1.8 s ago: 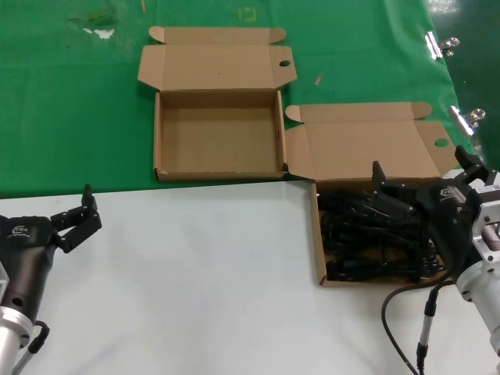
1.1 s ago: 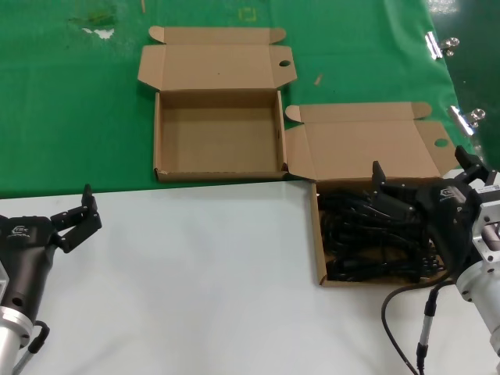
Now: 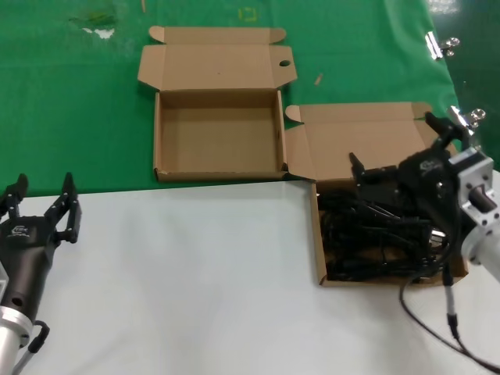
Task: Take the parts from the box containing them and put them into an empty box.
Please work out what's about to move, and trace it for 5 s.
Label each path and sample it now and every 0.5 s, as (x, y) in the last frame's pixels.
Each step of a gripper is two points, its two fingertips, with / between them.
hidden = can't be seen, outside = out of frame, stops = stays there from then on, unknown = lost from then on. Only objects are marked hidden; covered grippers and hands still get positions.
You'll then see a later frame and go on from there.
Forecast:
bundled black power cord: (393, 222) (393, 222) (393, 222) (393, 222) (393, 222) (393, 222) (395, 215) (393, 194) (392, 173) (352, 132) (295, 117)
robot's left gripper: (22, 177)/(68, 177) (35, 174)/(56, 174) (43, 174)/(49, 174) stops
robot's right gripper: (352, 155)/(424, 115) (333, 181)/(382, 117) (384, 235)/(400, 160) (427, 257)/(424, 182) (436, 263)/(431, 191) (432, 255)/(428, 195) (425, 242)/(422, 207) (424, 229)/(423, 211) (416, 188)/(416, 180) (382, 146)/(382, 137) (320, 129)/(319, 121)

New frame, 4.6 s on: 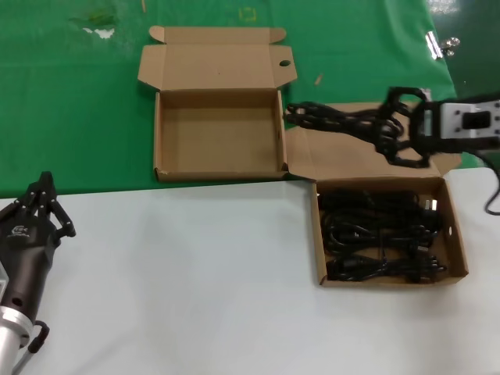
bundled black power cord: (344, 124) (283, 118) (237, 120) (228, 121) (225, 121) (226, 123) (230, 127) stops
robot's right gripper: (370, 140)/(369, 131) (307, 129)/(306, 120) (260, 128)/(258, 120) (251, 130)/(249, 123) (253, 130)/(251, 122) (252, 125)/(249, 114) (255, 134)/(250, 110) (267, 132)/(261, 82) (293, 110)/(301, 43) (320, 105)/(346, 33) (319, 108)/(347, 37)

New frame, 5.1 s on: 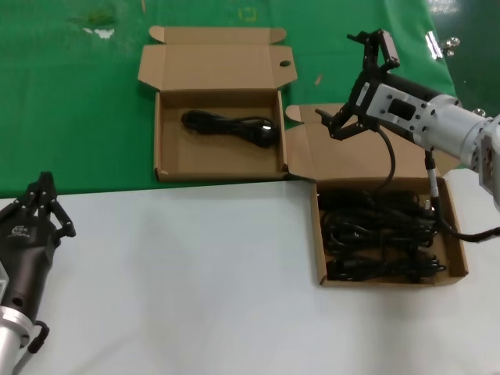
robot's left gripper: (43, 174)/(49, 174) (37, 174)/(54, 174) (21, 177)/(68, 177) (3, 183)/(82, 183) outside/(86, 186) stops
robot's right gripper: (318, 111)/(349, 40) (317, 123)/(360, 61) (322, 136)/(379, 84) (336, 147)/(404, 108) (359, 158)/(436, 135) (375, 164)/(454, 149) stops

